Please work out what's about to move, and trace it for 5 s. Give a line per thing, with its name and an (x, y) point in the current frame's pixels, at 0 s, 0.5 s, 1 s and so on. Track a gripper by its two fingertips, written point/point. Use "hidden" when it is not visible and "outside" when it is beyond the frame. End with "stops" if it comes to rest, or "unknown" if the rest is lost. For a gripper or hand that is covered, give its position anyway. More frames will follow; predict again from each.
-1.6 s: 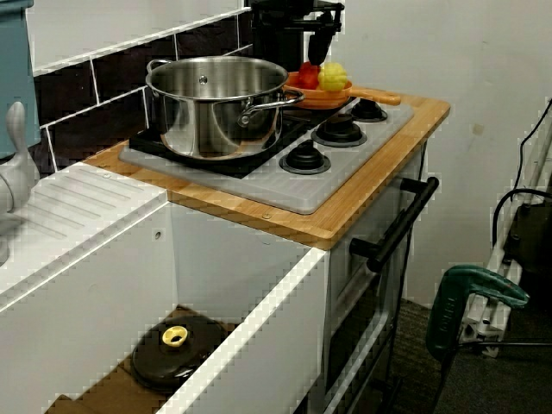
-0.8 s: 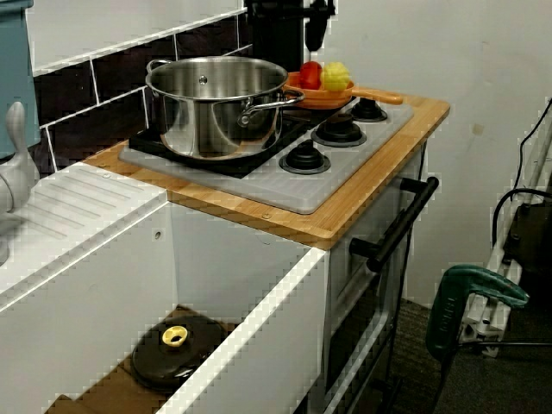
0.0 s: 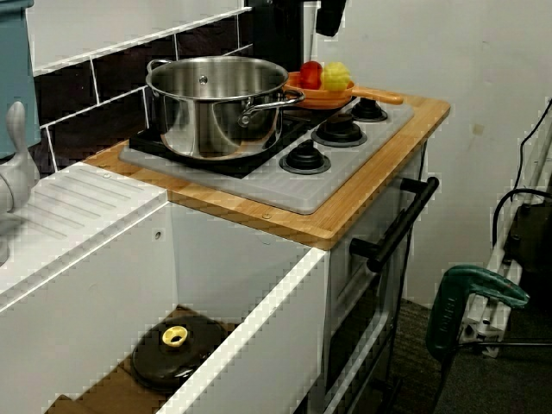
black robot gripper: (283, 30)/(326, 34) (304, 29)/(340, 33) (325, 27)/(353, 32) (337, 35)/(363, 40) (344, 48)/(371, 53) (352, 63)/(379, 66) (360, 74)/(387, 74) (364, 76)/(392, 76) (363, 79)/(391, 79) (361, 83)/(389, 82) (362, 90)/(389, 88)

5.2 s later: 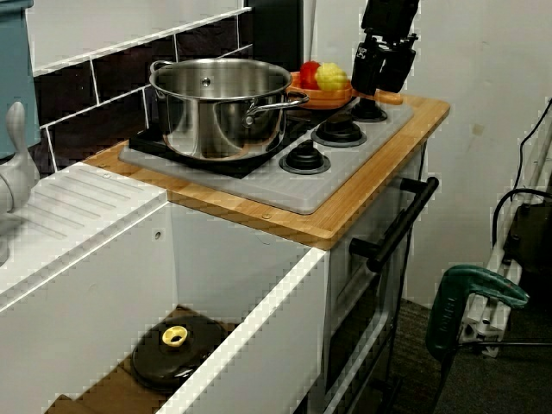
black robot gripper: (362, 92)/(389, 90) (361, 93)/(387, 90) (359, 94)/(385, 91) (356, 95)/(383, 91) (355, 97)/(380, 93) (353, 101)/(377, 96) (353, 102)/(376, 97) (353, 102)/(379, 93) (353, 102)/(382, 90) (354, 100)/(377, 92) (356, 97)/(373, 95)

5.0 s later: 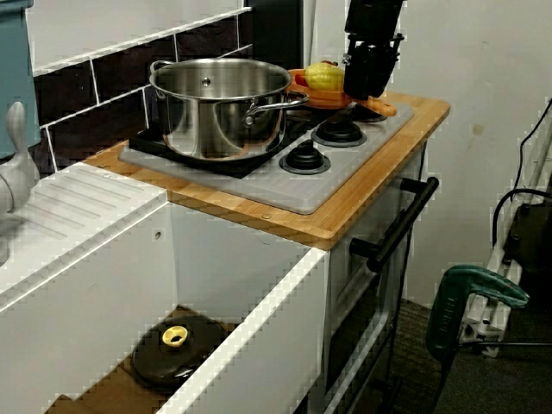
orange frying pan: (327, 92) (327, 92) (326, 90) (325, 86) (324, 83) (323, 80) (322, 77) (320, 73) (312, 70) (304, 66) (302, 70)
yellow toy corn: (326, 77) (325, 77) (324, 74) (322, 71) (321, 68) (319, 65) (318, 62) (315, 59) (308, 56) (301, 52) (300, 56)
red toy pepper: (315, 74) (314, 74) (313, 72) (312, 69) (310, 66) (309, 62) (308, 59) (305, 56) (298, 53) (290, 50) (289, 53)
black robot gripper: (356, 97)/(373, 95) (350, 100)/(376, 95) (349, 98)/(375, 93) (348, 95)/(372, 91) (348, 93)/(370, 88) (347, 90)/(367, 86) (346, 87)/(364, 84) (344, 85)/(361, 81) (336, 81)/(352, 77) (328, 77)/(344, 72) (325, 81)/(343, 76)

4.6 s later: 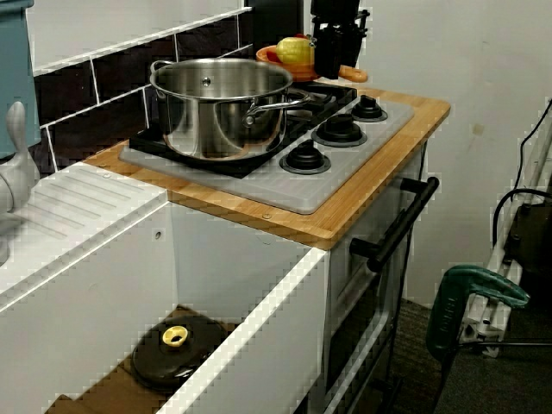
orange frying pan: (302, 66) (302, 71) (302, 76) (303, 80) stops
yellow toy corn: (300, 52) (300, 57) (300, 62) (299, 66) stops
red toy pepper: (288, 49) (290, 54) (291, 60) (292, 64) stops
black robot gripper: (326, 77)/(342, 72) (325, 82)/(343, 77) (324, 88)/(344, 81) (322, 92)/(345, 85) (322, 89)/(347, 82) (321, 86)/(349, 79) (318, 76)/(349, 68) (314, 64)/(350, 57) (312, 55)/(356, 51) (297, 45)/(346, 45) (273, 36)/(326, 39)

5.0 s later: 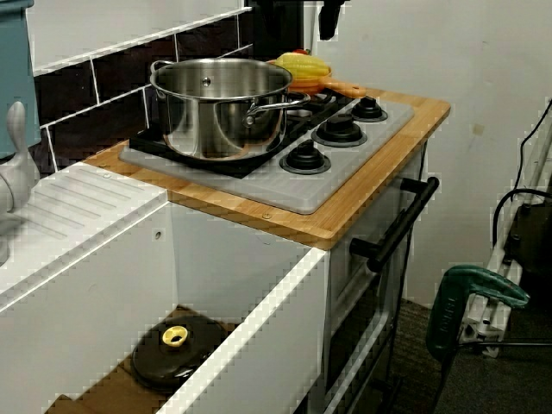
steel pot: (223, 109) (223, 109) (223, 109) (223, 109) (223, 109) (223, 109) (226, 108) (230, 107) (234, 102) (239, 98) (241, 96)
black robot gripper: (273, 36)/(326, 39) (260, 34)/(312, 38) (247, 33)/(298, 37) (235, 34)/(285, 39) (229, 48)/(277, 55) (222, 63)/(269, 70) (226, 80)/(257, 85) (232, 94)/(248, 97) (240, 90)/(254, 92) (248, 86)/(260, 88) (244, 81)/(265, 81)

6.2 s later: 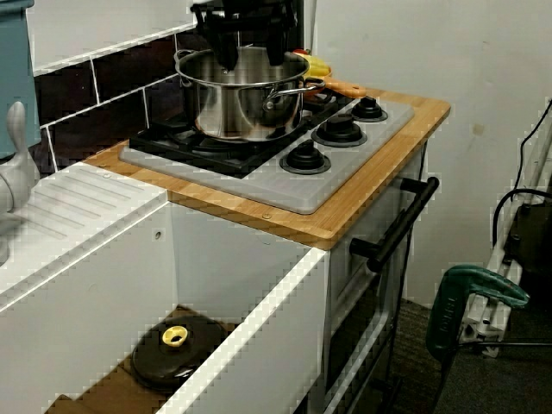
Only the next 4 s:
black robot gripper: (229, 69)/(276, 65) (237, 40)/(285, 37) (248, 22)/(296, 22) (263, 20)/(310, 26) (272, 30)/(318, 38) (277, 41)/(324, 50) (277, 46)/(324, 55) (276, 54)/(323, 63) (275, 59)/(323, 68)

